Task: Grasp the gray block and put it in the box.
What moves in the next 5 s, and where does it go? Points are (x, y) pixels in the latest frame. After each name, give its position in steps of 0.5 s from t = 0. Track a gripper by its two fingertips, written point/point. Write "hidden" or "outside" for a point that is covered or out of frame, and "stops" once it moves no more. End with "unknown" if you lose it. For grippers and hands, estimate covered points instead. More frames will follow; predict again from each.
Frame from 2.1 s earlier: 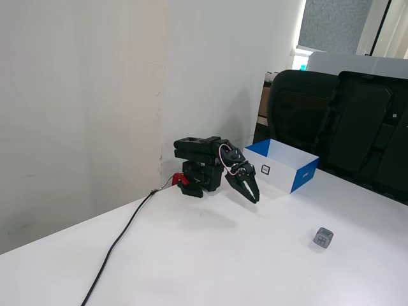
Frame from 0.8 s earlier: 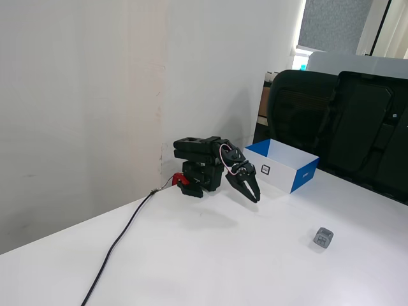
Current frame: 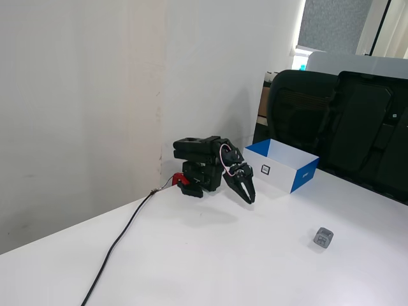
black gripper: (250, 204)/(254, 201) (249, 194)/(252, 193) (261, 182)/(265, 181) (267, 183)/(271, 183) (268, 192)/(276, 192) (276, 199)/(290, 199) (284, 206)/(299, 207) (291, 211)/(308, 213) (295, 216)/(317, 218) (299, 221)/(323, 223) (303, 224)/(326, 226)

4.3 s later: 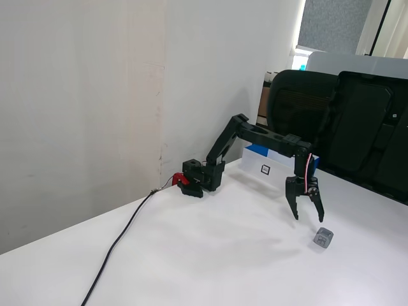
gray block: (323, 238) (323, 238) (323, 238) (323, 238) (323, 238) (314, 237) (306, 222) (299, 204) (294, 183) (293, 163) (288, 149)
black gripper: (297, 219)/(321, 222) (302, 222)/(324, 225) (306, 226)/(328, 228) (310, 228)/(330, 231) (308, 230)/(326, 233) (305, 232)/(315, 232) (299, 219)/(307, 217) (292, 201)/(300, 199) (286, 181)/(294, 179) (286, 163)/(291, 159) (282, 149)/(287, 145)

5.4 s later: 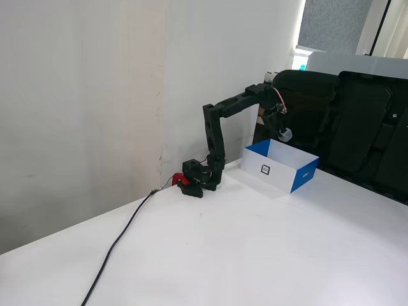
gray block: (285, 135) (279, 144) hidden hidden hidden hidden hidden hidden hidden hidden hidden
black gripper: (280, 136)/(284, 132) (275, 135)/(282, 131) (278, 141)/(287, 136) (288, 153)/(292, 150) (289, 173)/(293, 171) (283, 189)/(286, 187) (272, 199)/(276, 197) (261, 207)/(264, 205) (252, 212)/(256, 210) (258, 202)/(261, 199) (257, 202)/(260, 199)

